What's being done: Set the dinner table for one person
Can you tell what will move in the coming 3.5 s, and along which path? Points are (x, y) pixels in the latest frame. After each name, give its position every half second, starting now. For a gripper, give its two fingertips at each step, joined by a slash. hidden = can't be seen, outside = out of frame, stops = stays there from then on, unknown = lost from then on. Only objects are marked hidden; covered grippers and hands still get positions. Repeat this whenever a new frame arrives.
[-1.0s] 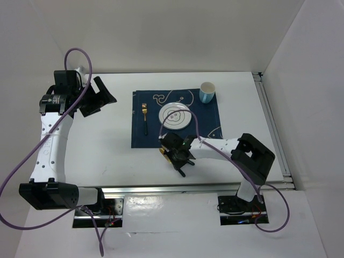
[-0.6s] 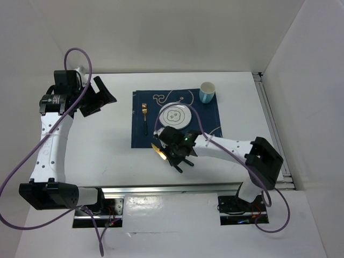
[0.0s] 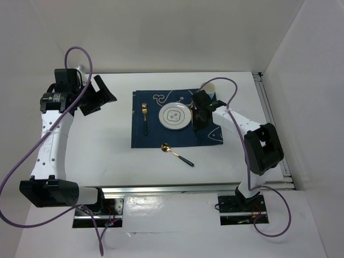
gold spoon with dark handle: (177, 154) (177, 154) (177, 154) (177, 154) (174, 154) (197, 127) (204, 120) (204, 120)
robot's right gripper: (194, 129)/(197, 129) (196, 128)/(199, 128) (185, 130)/(198, 127) (178, 162)/(187, 156) (180, 160)/(180, 160) (204, 127)/(207, 126) (205, 127)/(208, 127) (207, 115)/(224, 117)

